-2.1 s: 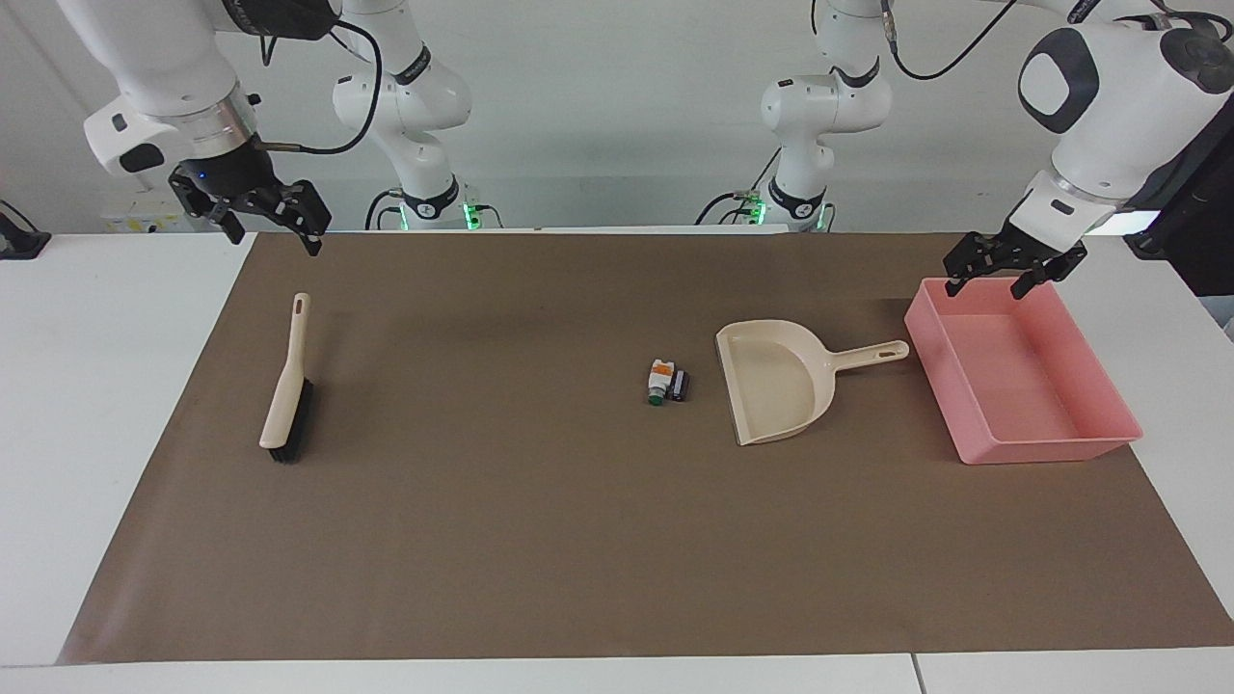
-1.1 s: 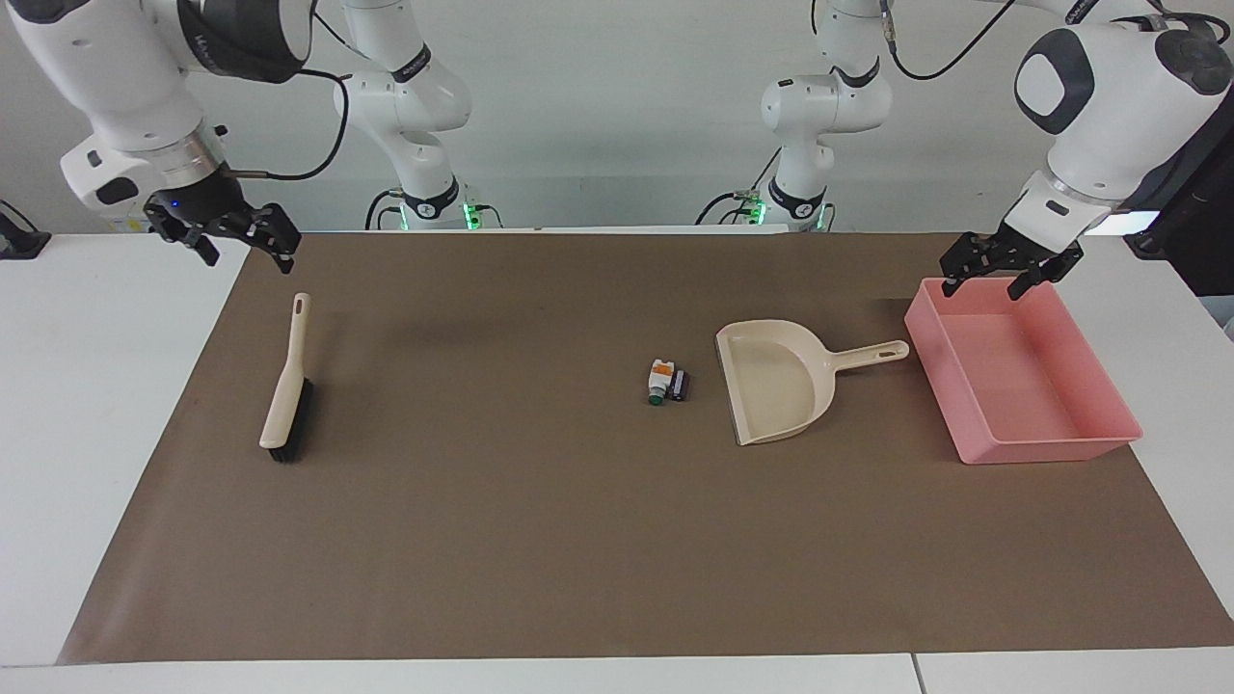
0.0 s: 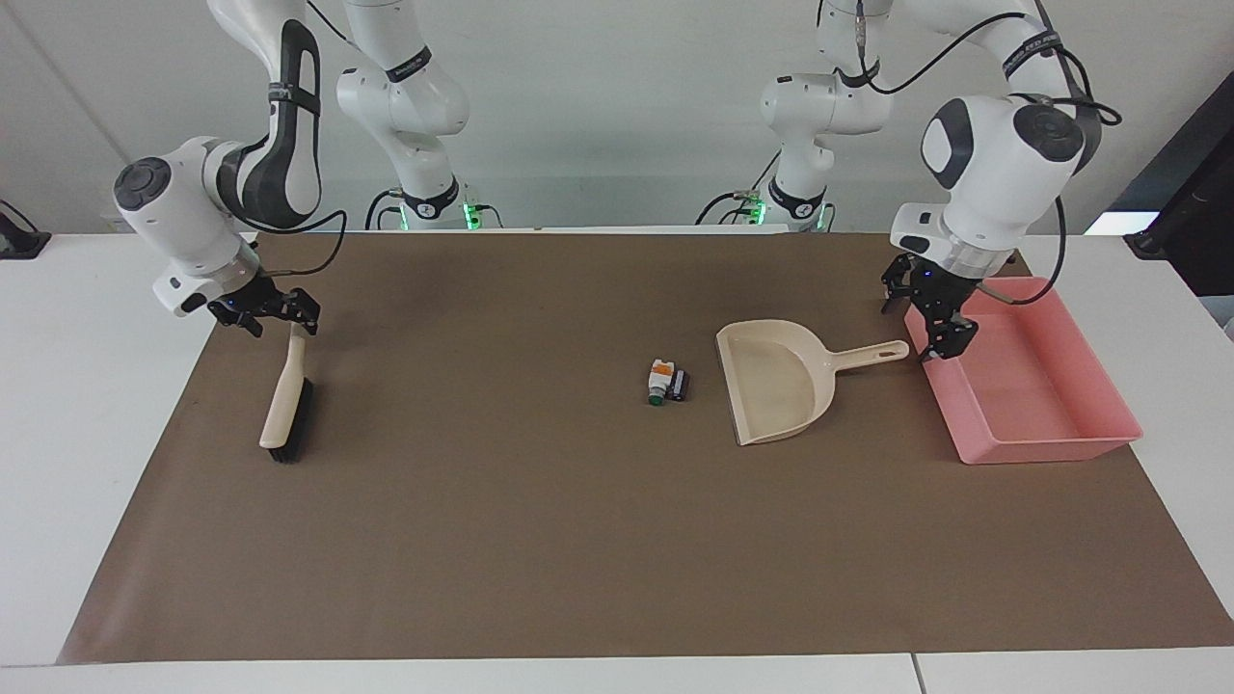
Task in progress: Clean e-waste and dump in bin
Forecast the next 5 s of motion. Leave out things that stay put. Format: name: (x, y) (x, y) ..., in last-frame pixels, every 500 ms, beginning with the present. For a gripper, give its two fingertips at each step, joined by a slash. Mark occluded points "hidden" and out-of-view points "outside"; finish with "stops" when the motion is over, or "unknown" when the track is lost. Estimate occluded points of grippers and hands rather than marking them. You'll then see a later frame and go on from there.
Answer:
beige hand brush with black bristles: (289, 389) (289, 389) (289, 389) (299, 391) (361, 379) (466, 365) (558, 354) (611, 355) (670, 356) (734, 346) (746, 344)
white, orange and green push-button switch: (659, 382) (659, 382) (659, 382) (659, 382) (659, 382) (659, 382) (659, 382) (661, 380) (689, 371) (755, 357) hidden
small black electronic component: (679, 386) (679, 386) (679, 386) (679, 386) (679, 386) (679, 386) (679, 386) (679, 386) (703, 388) (768, 395) (759, 392)
robot's left gripper: (892, 313)/(926, 357) (846, 331)/(863, 375) (847, 337)/(865, 378) (848, 340)/(864, 377) (849, 351)/(854, 366) (854, 351)/(859, 365) (848, 343)/(853, 357) stops
robot's right gripper: (260, 334)/(311, 332) (271, 334)/(318, 332) (290, 337)/(309, 336) (300, 337)/(314, 336) (349, 322)/(364, 320) (465, 303)/(480, 303) (547, 298)/(562, 298) (599, 309)/(612, 309) (641, 304)/(654, 302) (716, 289)/(729, 285) (733, 286)/(746, 282)

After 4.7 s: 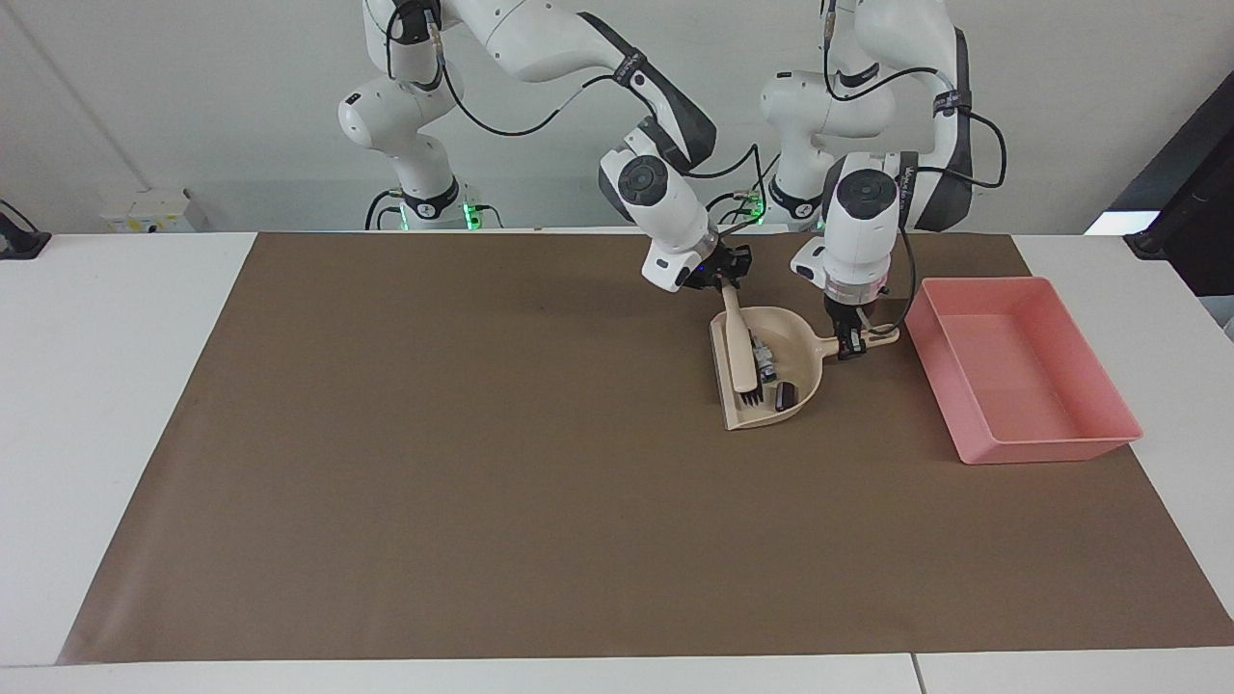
beige hand brush with black bristles: (742, 345) (748, 343) (750, 345) (729, 316) (615, 334) (417, 386) (318, 401) (298, 398) (300, 394) stops
beige dustpan: (773, 364) (773, 364) (759, 359) (741, 354) (753, 354) (810, 355) (893, 355) (993, 350) (1059, 349) (1090, 349) (1117, 353)
white, orange and green push-button switch: (764, 360) hidden hidden hidden (750, 355) (804, 355) (897, 356) (998, 352) (1066, 349) (1092, 346) (1029, 357)
small black electronic component: (785, 395) (744, 390) (731, 384) (729, 380) (772, 381) (833, 385) (916, 384) (1020, 374) (1093, 369) (1116, 365) (1050, 368)
robot's left gripper: (842, 342)/(847, 357) (842, 343)/(847, 357) (827, 342)/(831, 356) (811, 343)/(814, 357) (819, 347)/(823, 362) (876, 348)/(882, 365) (953, 343)/(963, 360) (1064, 326)/(1078, 342) (1140, 318)/(1155, 333) (1186, 310)/(1198, 326) (1215, 305)/(1226, 322)
robot's right gripper: (723, 290)/(736, 286) (733, 287)/(746, 282) (733, 287)/(746, 283) (718, 262)/(731, 258) (619, 270)/(634, 269) (423, 318)/(439, 318) (305, 339)/(321, 339) (300, 340)/(315, 340) (304, 338)/(319, 338) (294, 337)/(324, 336) (256, 352)/(322, 347)

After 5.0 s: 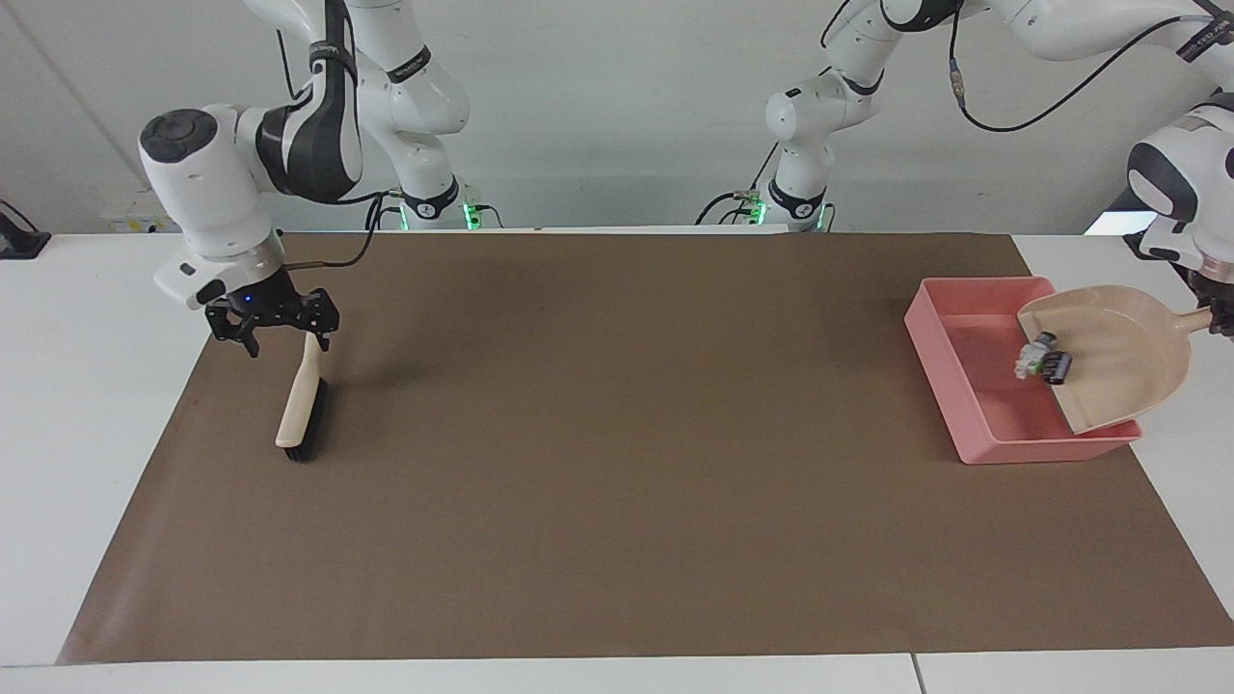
beige dustpan: (1114, 353) (1141, 351) (1106, 344) (1047, 344) (957, 348) (867, 363) (844, 375) (814, 378) (796, 381) stops
white, orange and green push-button switch: (1033, 357) (979, 362) (974, 362) hidden (974, 362) stops
small black electronic component: (1055, 366) (999, 391) (1006, 389) hidden (1043, 376) stops
robot's left gripper: (1212, 305)/(1224, 322) outside (1220, 304)/(1231, 321) (1159, 306)/(1170, 323) (1048, 331)/(1054, 348) (948, 356)/(951, 372) (920, 365)/(923, 381) (877, 366)/(880, 381) (868, 365)/(871, 381) (881, 349)/(893, 392) (947, 331)/(977, 378)
robot's right gripper: (258, 353)/(323, 347) (217, 268)/(288, 279) (211, 255)/(281, 268) (210, 252)/(279, 266) (221, 254)/(289, 266) stops

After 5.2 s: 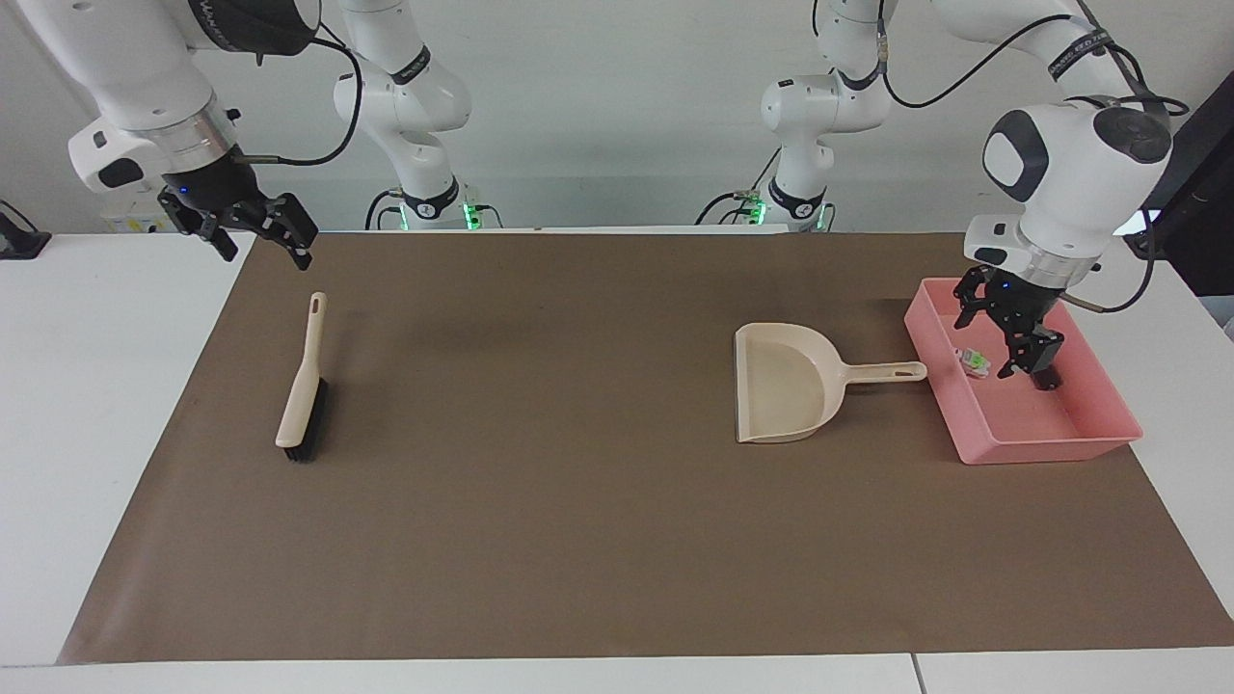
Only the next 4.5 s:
robot's left gripper: (967, 326)/(1009, 371) (966, 311)/(1028, 340) (975, 278)/(1042, 289) (970, 263)/(1032, 262) (968, 266)/(1029, 265) (967, 266)/(1029, 265) (973, 272)/(1035, 271) (978, 294)/(1042, 293) stops

